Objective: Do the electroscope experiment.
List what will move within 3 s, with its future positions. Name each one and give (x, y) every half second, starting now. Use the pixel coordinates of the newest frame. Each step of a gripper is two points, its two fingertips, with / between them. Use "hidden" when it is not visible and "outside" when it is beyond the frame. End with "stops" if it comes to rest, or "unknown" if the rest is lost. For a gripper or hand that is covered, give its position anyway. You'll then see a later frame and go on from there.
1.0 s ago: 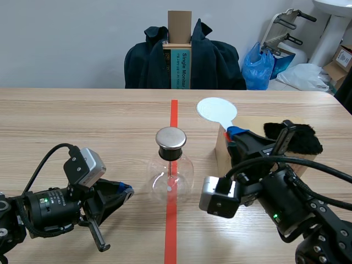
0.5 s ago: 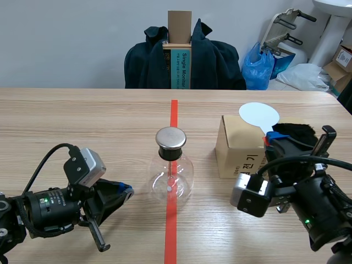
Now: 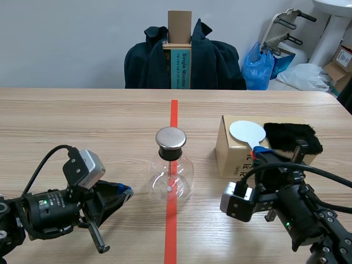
robot's left gripper: (130, 192)/(130, 192) (106, 182)/(106, 182) (79, 168)/(83, 175) (60, 117)/(99, 182) (58, 115)/(98, 178) (59, 118)/(99, 181) (59, 120)/(99, 183)
robot's right gripper: (256, 151)/(257, 150) (255, 158)/(265, 138) (254, 161)/(273, 133) (294, 239)/(327, 205) (287, 141)/outside (284, 79)/outside (279, 87)/outside

